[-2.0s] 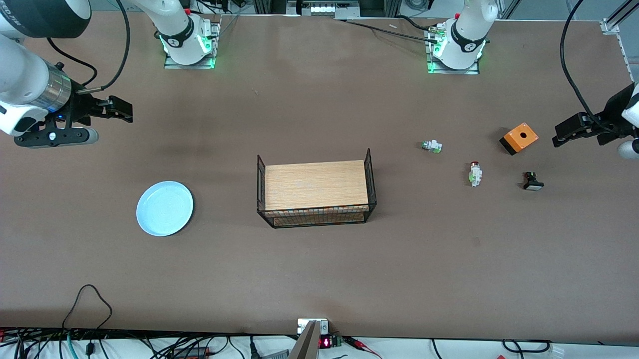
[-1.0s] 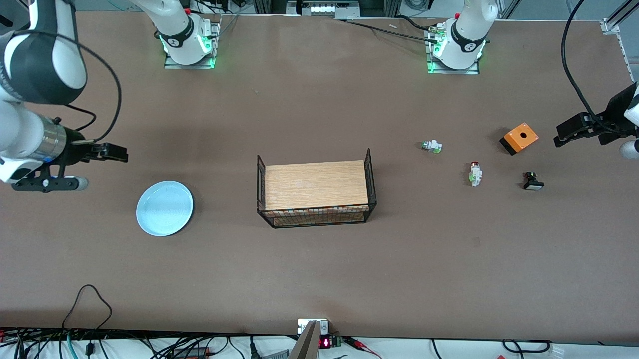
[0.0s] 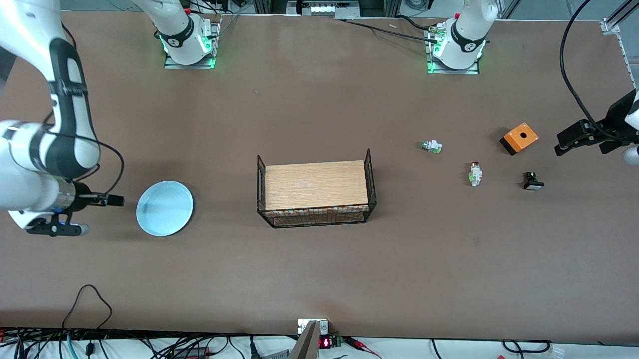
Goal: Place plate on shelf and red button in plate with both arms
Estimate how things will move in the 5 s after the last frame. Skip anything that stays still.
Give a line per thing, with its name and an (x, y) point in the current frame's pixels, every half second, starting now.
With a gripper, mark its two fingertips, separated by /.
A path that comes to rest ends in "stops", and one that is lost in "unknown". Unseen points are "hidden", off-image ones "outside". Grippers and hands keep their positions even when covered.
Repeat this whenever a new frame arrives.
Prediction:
light blue plate: (165, 208) (165, 208) (165, 208) (167, 209) (169, 210) (169, 208) (159, 192) (160, 178) (189, 168) (226, 164) (272, 164)
robot's left gripper: (557, 152)/(599, 150) (553, 151)/(594, 149) (543, 155)/(583, 154) (531, 163)/(567, 161) (531, 162)/(568, 161) (532, 163)/(569, 161) (536, 163)/(573, 162) (527, 163)/(563, 162) (500, 178)/(531, 177) (478, 178)/(505, 177) (465, 176)/(490, 176)
robot's right gripper: (90, 200)/(121, 202) (122, 209)/(147, 210) (130, 215)/(152, 213) (128, 220)/(150, 217) (137, 221)/(148, 220) (148, 210)/(148, 209) (141, 194)/(141, 194) (119, 172)/(120, 172) (144, 162)/(145, 162) (190, 150)/(191, 150) (239, 153)/(240, 153)

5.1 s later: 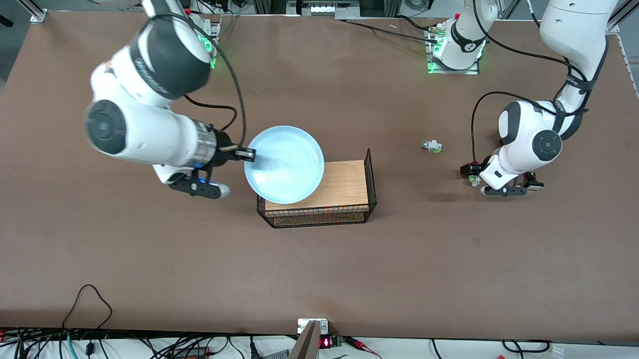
light blue plate: (285, 165) (293, 173) (301, 171) (304, 169) (316, 175) (322, 176) (325, 179) stops
red button with white body: (475, 175) (474, 175) (479, 179) (493, 185) (510, 185) (515, 187) (517, 188) (516, 184) (490, 173) (464, 163) (452, 159)
robot's left gripper: (463, 175)/(488, 175) (463, 173)/(482, 174) (470, 178)/(479, 178) (485, 184)/(495, 184) (503, 183)/(513, 183) (504, 183)/(515, 184) (508, 186)/(520, 186) (510, 182)/(522, 183) (482, 167)/(494, 169) (453, 159)/(466, 160) (452, 159)/(465, 160)
robot's right gripper: (250, 156)/(251, 156) (260, 165)/(261, 165) (269, 161)/(269, 161) (274, 162)/(274, 162) (285, 167)/(286, 167) (292, 171)/(293, 171) (295, 173)/(296, 174) (290, 174)/(299, 175) (299, 171)/(311, 174) (288, 167)/(316, 172) (232, 158)/(264, 161)

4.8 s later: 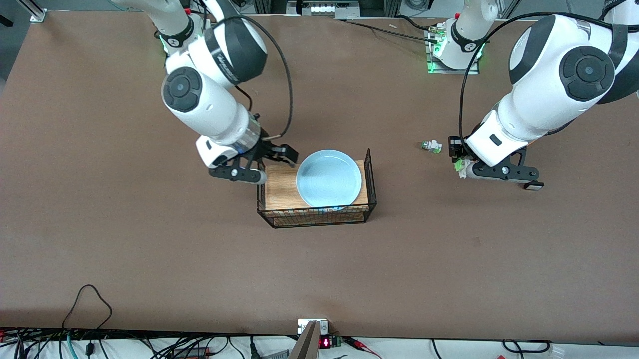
red button with white body: (461, 162) (441, 157) hidden hidden hidden hidden hidden (329, 175) stops
robot's left gripper: (453, 159)/(466, 160) (435, 154)/(447, 155) (381, 149)/(394, 149) (349, 158)/(361, 158) (335, 176)/(347, 176) (327, 176)/(338, 176) (319, 174)/(337, 175) (319, 179)/(353, 180) (369, 177)/(408, 174) (458, 188)/(497, 180) (507, 183)/(546, 174)
robot's right gripper: (263, 160)/(293, 165) (184, 159)/(220, 157) (107, 153)/(144, 147) (92, 152)/(128, 144) (98, 156)/(131, 146) (90, 147)/(127, 136) (88, 138)/(125, 131) (84, 138)/(122, 133) (82, 137)/(120, 133) (83, 138)/(121, 134) (99, 129)/(137, 122)

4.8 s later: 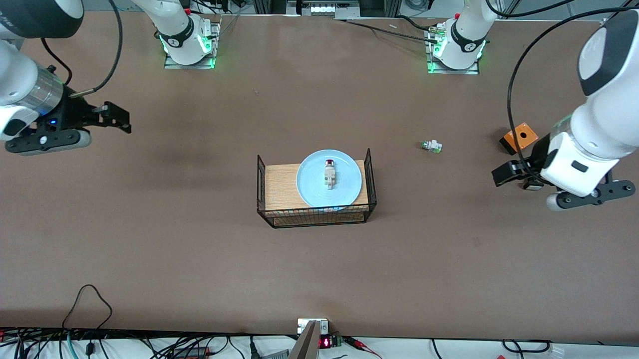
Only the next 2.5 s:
robot's left gripper: (496, 182)/(535, 174) (528, 181)/(568, 175) (533, 175)/(572, 176) (529, 160)/(567, 158) (527, 160)/(565, 158) (538, 162)/(577, 159)
robot's right gripper: (90, 136)/(128, 130) (102, 124)/(140, 117) (106, 118)/(142, 112) (103, 120)/(140, 114) (100, 126)/(138, 119) (100, 130)/(137, 124)

